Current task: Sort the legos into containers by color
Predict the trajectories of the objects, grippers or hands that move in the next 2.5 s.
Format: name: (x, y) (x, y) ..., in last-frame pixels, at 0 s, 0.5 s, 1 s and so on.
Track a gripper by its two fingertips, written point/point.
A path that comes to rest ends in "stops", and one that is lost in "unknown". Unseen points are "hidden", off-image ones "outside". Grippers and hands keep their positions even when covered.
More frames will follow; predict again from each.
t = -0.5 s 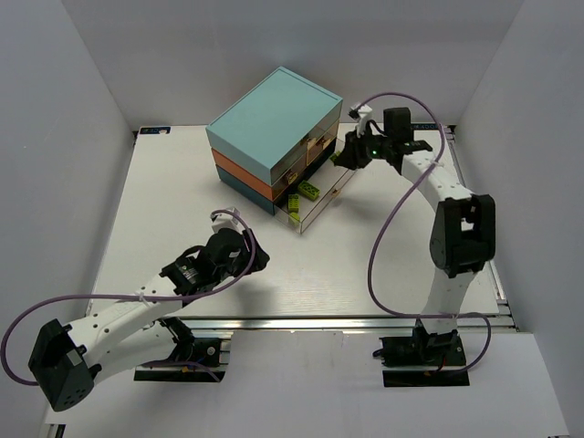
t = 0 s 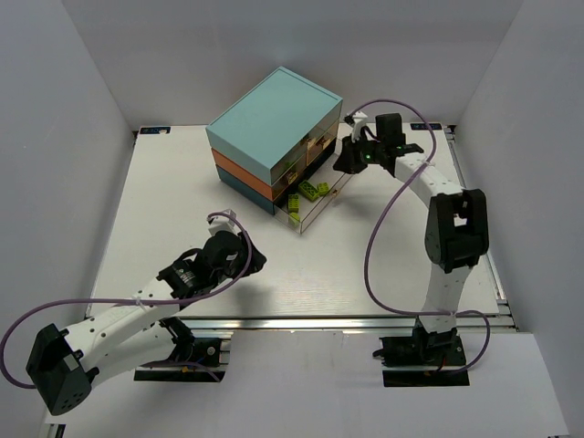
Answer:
small lime green lego: (323, 189) (323, 189) (308, 177) hidden hidden hidden
clear plastic drawer: (314, 186) (314, 186) (299, 180) (293, 177) stops
long lime green lego: (308, 190) (308, 190) (296, 182) hidden hidden hidden
small lime green lego: (295, 218) (295, 218) (280, 206) hidden hidden hidden
robot's left gripper: (252, 261)/(264, 258) (255, 260)/(259, 259) (247, 262)/(259, 258) (245, 261)/(264, 254) (249, 251)/(275, 245) unknown
robot's right gripper: (334, 167)/(336, 165) (356, 192)/(356, 192) (327, 172)/(327, 172) (312, 173)/(314, 173) (337, 177)/(356, 168) unknown

